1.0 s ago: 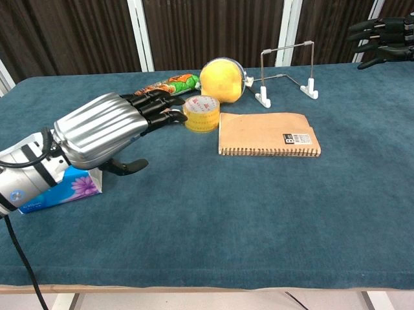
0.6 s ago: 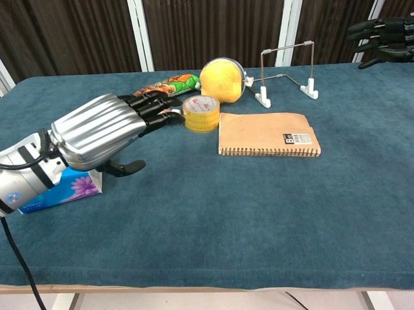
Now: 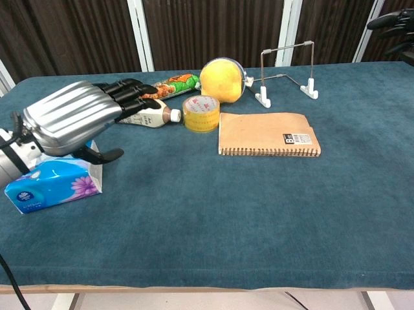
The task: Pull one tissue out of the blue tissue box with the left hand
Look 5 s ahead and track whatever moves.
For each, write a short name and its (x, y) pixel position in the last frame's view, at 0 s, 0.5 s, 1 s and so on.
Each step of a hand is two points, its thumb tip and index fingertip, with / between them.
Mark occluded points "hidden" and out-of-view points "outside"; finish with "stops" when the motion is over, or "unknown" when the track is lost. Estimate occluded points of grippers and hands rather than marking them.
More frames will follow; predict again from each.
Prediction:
white tissue: (47, 147) (47, 147) (47, 147) (47, 147) (47, 148) (46, 146) (46, 145) (45, 139) (31, 84) (12, 103) (5, 131)
left robot hand: (123, 152)/(160, 107) (65, 136)/(98, 86) (23, 157)/(59, 103) (20, 154)/(32, 123) (26, 162)/(35, 132) (21, 158)/(29, 129) (20, 149)/(20, 138) (19, 132)/(18, 121) outside outside outside

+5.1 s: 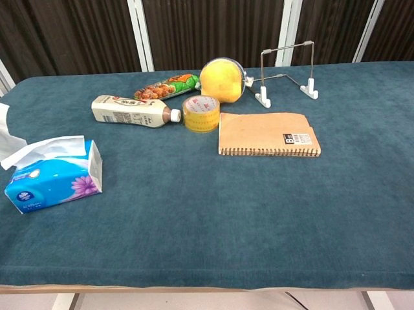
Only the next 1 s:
white tissue: (4, 137) (8, 145) (8, 148)

